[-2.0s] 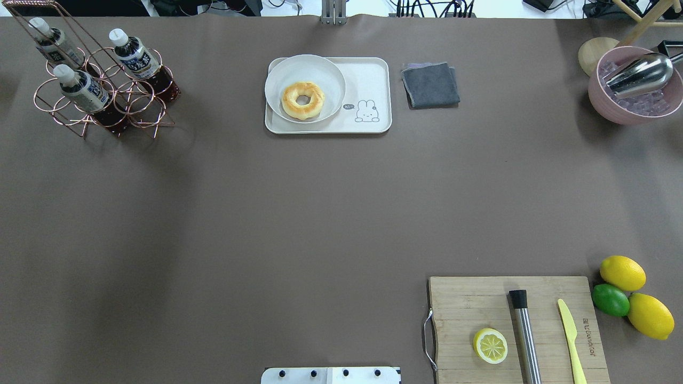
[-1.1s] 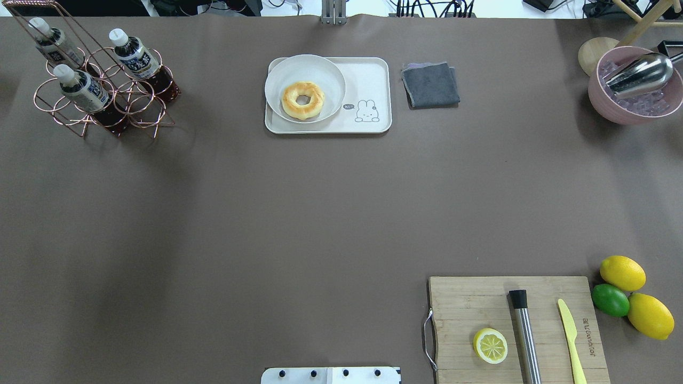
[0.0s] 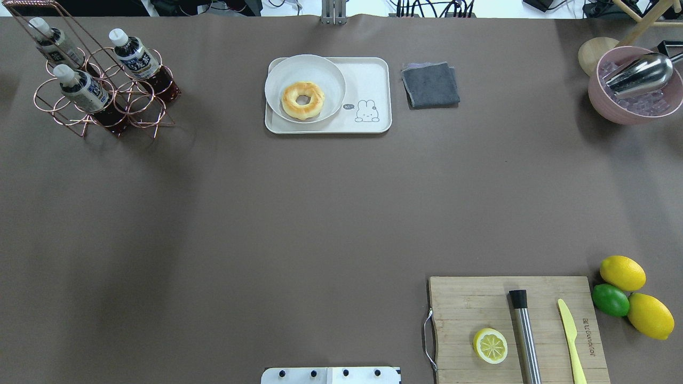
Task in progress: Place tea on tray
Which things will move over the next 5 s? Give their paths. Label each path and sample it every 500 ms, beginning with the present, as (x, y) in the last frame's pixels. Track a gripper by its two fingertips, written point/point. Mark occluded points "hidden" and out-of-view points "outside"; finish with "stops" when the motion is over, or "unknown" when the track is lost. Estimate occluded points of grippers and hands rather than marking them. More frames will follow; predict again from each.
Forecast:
robot's left gripper: outside outside outside outside outside outside outside outside/(6, 73) outside/(40, 68) (18, 64)/(66, 73) (27, 68)/(74, 76)

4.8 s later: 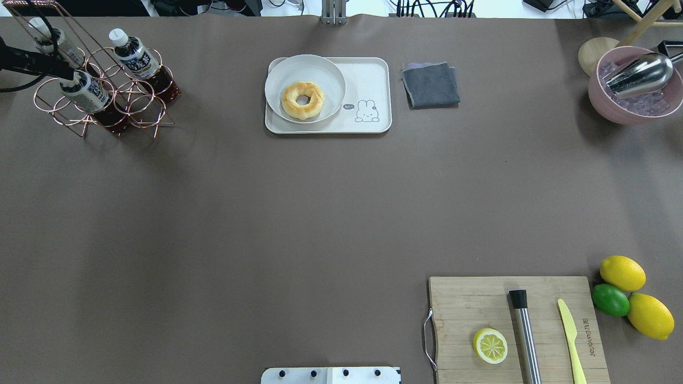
tea bottle with white cap: (93, 101) (93, 101) (93, 101) (93, 101) (93, 101) (92, 100) (77, 82) (55, 61) (88, 80) (165, 127) (232, 150)
robot's left gripper: (26, 66)/(73, 74) (32, 66)/(79, 74) (41, 65)/(86, 73) (49, 69)/(89, 76) (53, 71)/(86, 77) (64, 73)/(79, 75) (41, 53)/(58, 56) (7, 16)/(26, 19) (22, 25)/(42, 28) (139, 96)/(159, 96) (241, 129)/(261, 128)

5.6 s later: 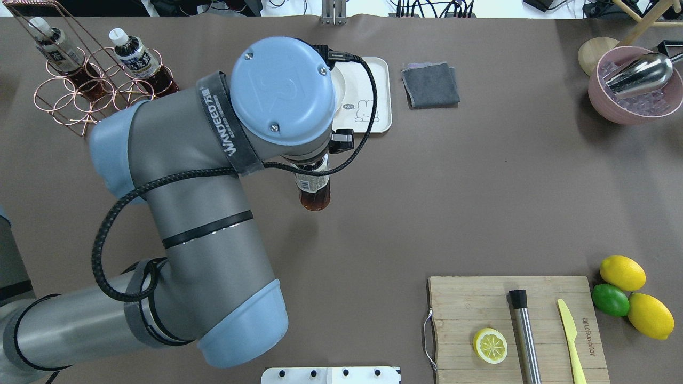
tea bottle with white cap: (312, 178) (318, 190) (325, 202) (330, 210) stops
robot's left gripper: (300, 151)/(319, 151) (316, 180)/(334, 181) (320, 188)/(338, 188) (320, 187)/(337, 188) (309, 186)/(348, 187) (282, 158)/(334, 160) (183, 112)/(233, 123) (62, 85)/(115, 96) outside/(16, 93) outside outside
robot's right gripper: outside outside outside outside outside outside outside (589, 63)/(635, 69) (490, 75)/(538, 79) (424, 105)/(473, 107) (364, 139)/(415, 140)

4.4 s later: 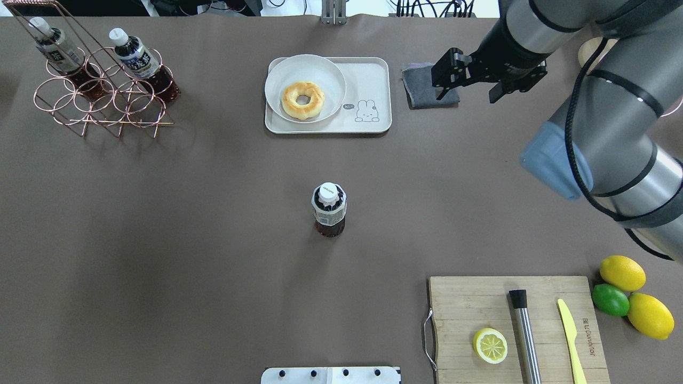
robot's right gripper: (436, 97)/(485, 100) (377, 133)/(427, 135) (308, 161)/(362, 162) (299, 185)/(349, 184) (316, 187)/(350, 186) (311, 190)/(348, 188) (311, 197)/(348, 195) (314, 196)/(346, 194) (314, 194)/(345, 192) (316, 194)/(343, 193) (322, 191)/(339, 190)

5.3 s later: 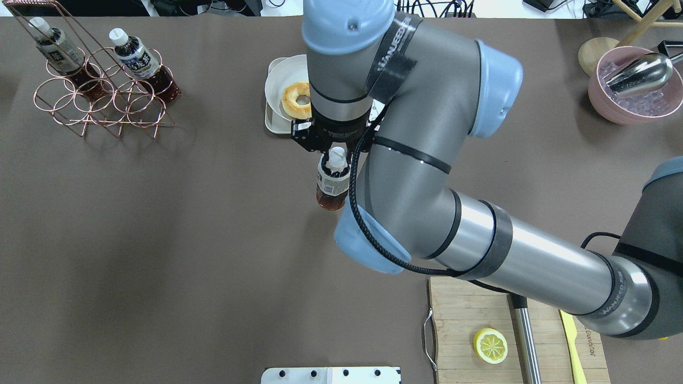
tea bottle with white cap: (334, 179) (356, 127) (377, 74) (378, 64) (375, 64) (373, 71) stops
robot's right gripper: (325, 161)/(343, 161) (344, 102)/(363, 102) (370, 41)/(387, 40) (372, 21)/(388, 20) (367, 34)/(382, 33) (365, 44)/(380, 43) (361, 41)/(390, 39) (356, 24)/(403, 22) (419, 57)/(470, 53) (596, 106)/(644, 89) outside

